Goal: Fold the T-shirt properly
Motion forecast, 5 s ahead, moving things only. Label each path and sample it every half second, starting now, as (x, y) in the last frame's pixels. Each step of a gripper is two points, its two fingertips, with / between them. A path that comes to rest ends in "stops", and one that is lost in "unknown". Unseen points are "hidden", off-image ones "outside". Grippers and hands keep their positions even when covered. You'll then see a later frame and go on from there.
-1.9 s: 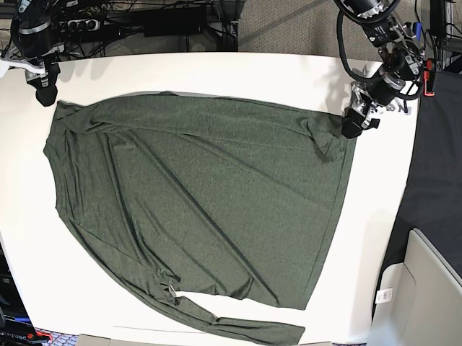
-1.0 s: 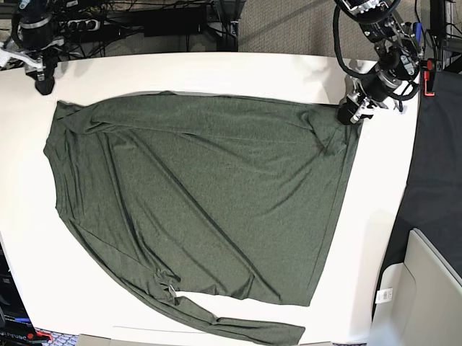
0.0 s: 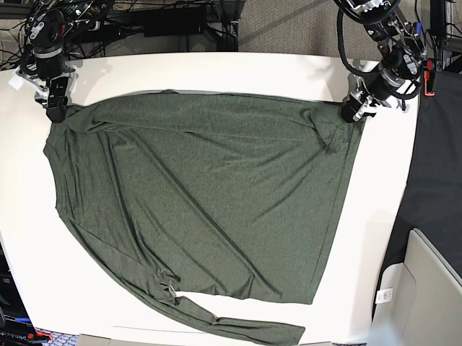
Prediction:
dark green long-sleeved T-shirt: (203, 196) (205, 189) (202, 169) (200, 153) (196, 168) (192, 187) stops
robot's left gripper: (346, 118)/(346, 119) (346, 109)/(346, 110) (353, 85)/(353, 86) (372, 82)/(372, 83) (377, 121)/(376, 121) (379, 149)/(379, 149) (375, 159)/(375, 160) (373, 168)/(373, 169) (367, 151)/(365, 157) (375, 142)/(373, 147) (379, 130)/(376, 135)
robot's right gripper: (65, 119)/(67, 110) (74, 97)/(74, 96) (58, 70)/(58, 69) (45, 71)/(45, 70) (42, 92)/(42, 92) (43, 108)/(43, 108) (47, 113)/(47, 113) (44, 118)/(44, 117) (42, 116)/(43, 113) (48, 104)/(49, 100) (53, 93)/(54, 90)

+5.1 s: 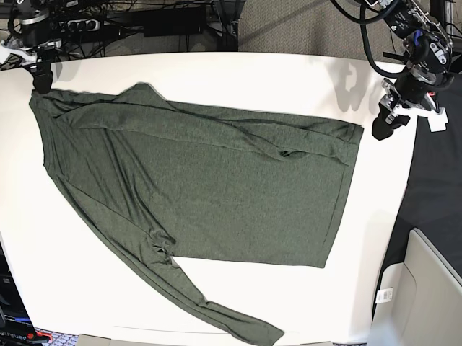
robot's left gripper: (381, 130)/(377, 135) (386, 132)/(382, 137) (370, 153)/(364, 156) (354, 145)/(347, 147) (347, 124)/(342, 129) (344, 122)/(341, 128) (344, 128)/(341, 134) (336, 136)/(334, 139) (337, 130)/(337, 131) (351, 115)/(351, 115) (352, 117)/(351, 117)
robot's right gripper: (49, 92)/(50, 89) (28, 106)/(26, 103) (17, 151)/(13, 148) (54, 155)/(49, 153) (74, 129)/(70, 127) (69, 124)/(65, 122) (68, 115)/(64, 112) (71, 116)/(67, 113) (71, 114)/(68, 111) (85, 100)/(79, 94) (93, 97)/(90, 90)

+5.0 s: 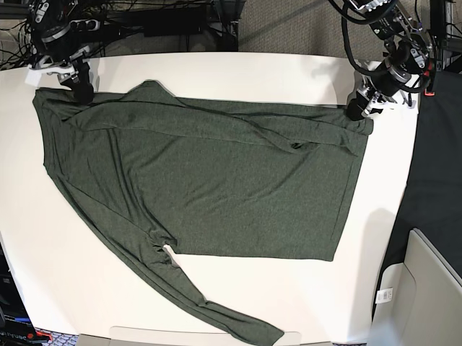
dark green long-sleeved T-shirt: (199, 182) (199, 182) (199, 182) (199, 181) (200, 180) (200, 176) (199, 168) (198, 159) (199, 156) stops
robot's left gripper: (352, 117)/(351, 117) (351, 117)/(350, 117) (350, 111)/(350, 112) (350, 111)/(350, 111) (350, 107)/(350, 107) (350, 107)/(350, 107) (356, 100)/(356, 100) (356, 88)/(356, 88) (362, 80)/(361, 81) (362, 74)/(361, 75) (367, 87)/(366, 87)
robot's right gripper: (93, 97)/(90, 90) (79, 76)/(79, 68) (65, 78)/(66, 71) (62, 91)/(64, 84) (62, 98)/(64, 90) (67, 86)/(67, 86) (60, 71)/(60, 71) (51, 68)/(51, 67) (50, 76)/(50, 75) (51, 70)/(51, 70) (49, 62)/(49, 62)

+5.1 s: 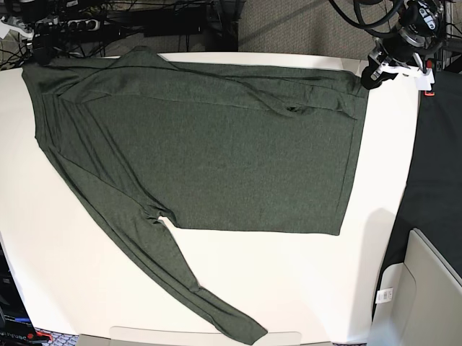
robot's left gripper: (366, 85)/(366, 86) (366, 86)/(366, 86) (366, 85)/(366, 86) (372, 106)/(372, 106) (379, 151)/(376, 152) (366, 179)/(358, 182) (355, 196)/(346, 201) (344, 205)/(333, 210) (350, 203)/(338, 206) (350, 199)/(338, 204) (335, 195)/(331, 196)
robot's right gripper: (49, 64)/(49, 64) (49, 67)/(49, 65) (49, 58)/(52, 48) (36, 80)/(32, 72) (17, 124)/(9, 117) (36, 167)/(25, 160) (45, 194)/(35, 186) (47, 206)/(36, 199) (46, 206)/(35, 199) (48, 206)/(37, 198) (55, 207)/(44, 199)

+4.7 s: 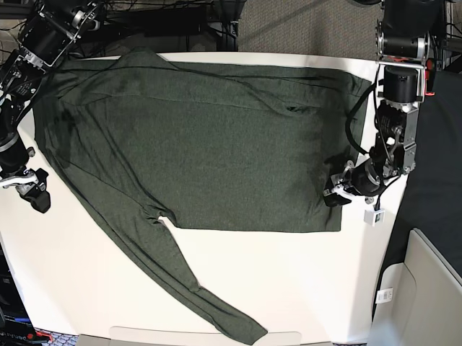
robot's left gripper: (340, 197)/(328, 201) (334, 195)/(333, 195) (343, 193)/(342, 193) (347, 194)/(346, 194) stops
robot's right gripper: (51, 207)/(41, 199) (57, 207)/(46, 199) (75, 222)/(62, 215) (93, 227)/(80, 219) (88, 220)/(75, 212) (85, 211)/(72, 203) (87, 198)/(73, 190) (81, 196)/(72, 189) (85, 193)/(83, 192) (85, 198)/(84, 197) (91, 193)/(90, 192)

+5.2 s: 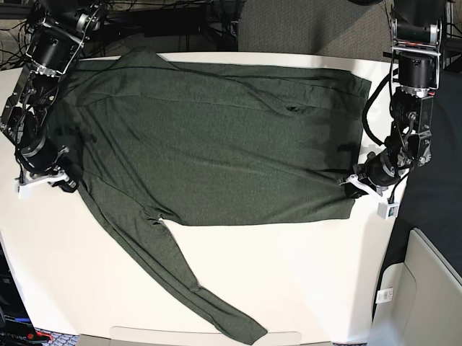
robot's left gripper: (349, 192)/(348, 193) (349, 192)/(348, 192) (349, 191)/(348, 191) (349, 191)/(348, 191) (357, 189)/(356, 190) (354, 186)/(353, 186) (370, 181)/(369, 181) (368, 177)/(367, 178) stops
robot's right gripper: (80, 188)/(79, 187) (78, 230)/(62, 227) (83, 213)/(69, 208) (95, 202)/(80, 200) (96, 197)/(91, 197) (98, 208)/(97, 208) (81, 196)/(80, 196) (92, 208)/(79, 206) (104, 205)/(91, 201) (114, 205)/(105, 203) (108, 213)/(107, 213)

